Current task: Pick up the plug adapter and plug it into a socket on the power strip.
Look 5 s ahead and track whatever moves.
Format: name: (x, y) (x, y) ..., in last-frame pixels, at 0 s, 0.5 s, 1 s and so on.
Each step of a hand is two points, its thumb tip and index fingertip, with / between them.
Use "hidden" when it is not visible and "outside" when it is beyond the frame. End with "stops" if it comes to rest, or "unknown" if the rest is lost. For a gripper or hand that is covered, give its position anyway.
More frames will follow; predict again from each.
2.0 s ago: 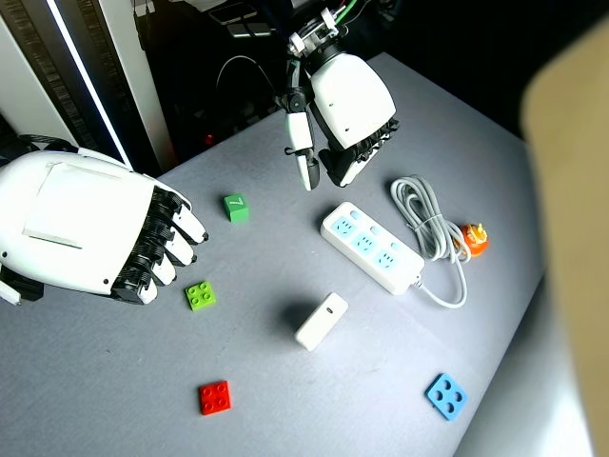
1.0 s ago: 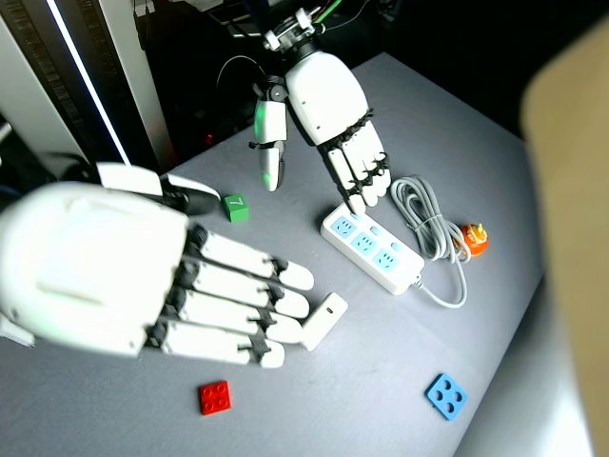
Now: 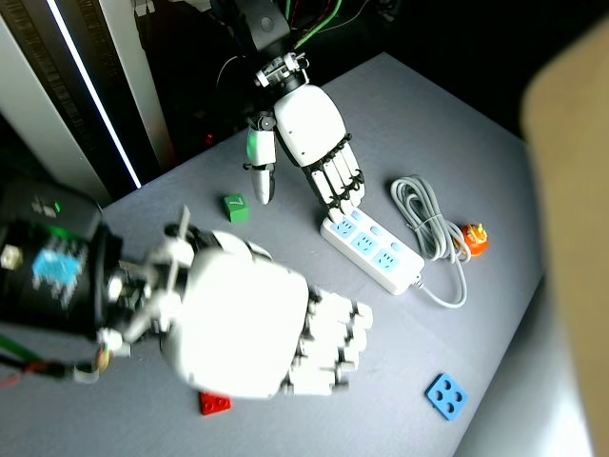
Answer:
left robot hand: (276, 271)/(369, 319) (287, 283)/(374, 335) (299, 293)/(380, 346) (306, 298)/(383, 342) (304, 301)/(378, 339) (308, 306)/(383, 342) (307, 310)/(379, 345) (310, 312)/(351, 328) (322, 304)/(353, 315) (335, 293)/(364, 305) (368, 273)/(396, 280)
right robot hand: (264, 204)/(336, 222) (261, 207)/(333, 227) (259, 211)/(329, 233) stops

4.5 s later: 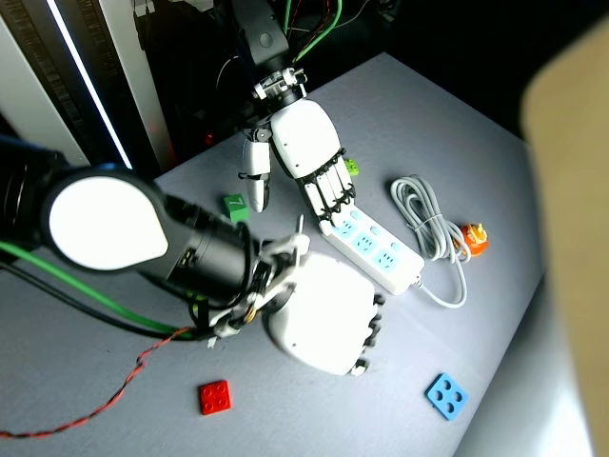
white plug adapter: hidden hidden (411, 264) (400, 263) (395, 265) (399, 261) (401, 261) (405, 261) (405, 253) (397, 256) (399, 260)
left robot hand: (335, 293)/(364, 305) (368, 273)/(396, 280) (401, 252)/(428, 255) (390, 251)/(417, 255) (384, 253)/(412, 258) (388, 249)/(416, 254) (390, 249)/(418, 254) (395, 249)/(422, 254) (395, 242)/(422, 247) (387, 244)/(415, 249) (388, 248)/(416, 253)

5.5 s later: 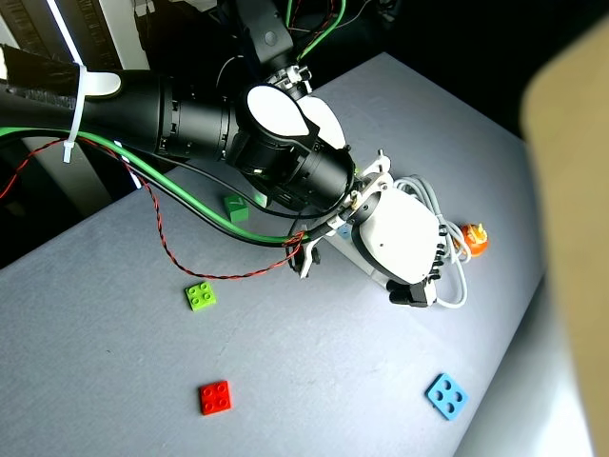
robot's right hand: (393, 269) (391, 271) (388, 272) (385, 271) (389, 265) (393, 259) (395, 256) (397, 253) (397, 251) (391, 255) (385, 261)

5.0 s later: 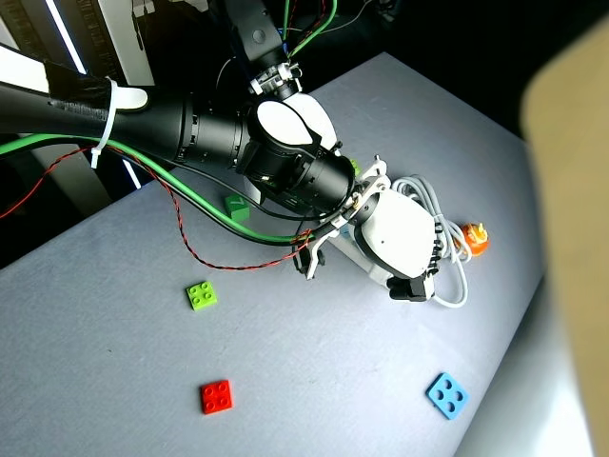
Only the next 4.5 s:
left robot hand: (383, 245)/(410, 249) (381, 246)/(409, 250) (381, 246)/(409, 250) (375, 244)/(419, 249) (366, 233)/(442, 244) (284, 249)/(365, 235) (202, 265)/(288, 225) (153, 274)/(239, 225) (156, 270)/(231, 237) (157, 270)/(231, 245)
right robot hand: (255, 207)/(326, 230) (255, 207)/(326, 230) (255, 207)/(326, 230) (255, 207)/(326, 230) (255, 205)/(326, 228) (272, 197)/(329, 215) (289, 189)/(332, 202) (307, 184)/(337, 189) (326, 182)/(348, 177) (334, 181)/(353, 172)

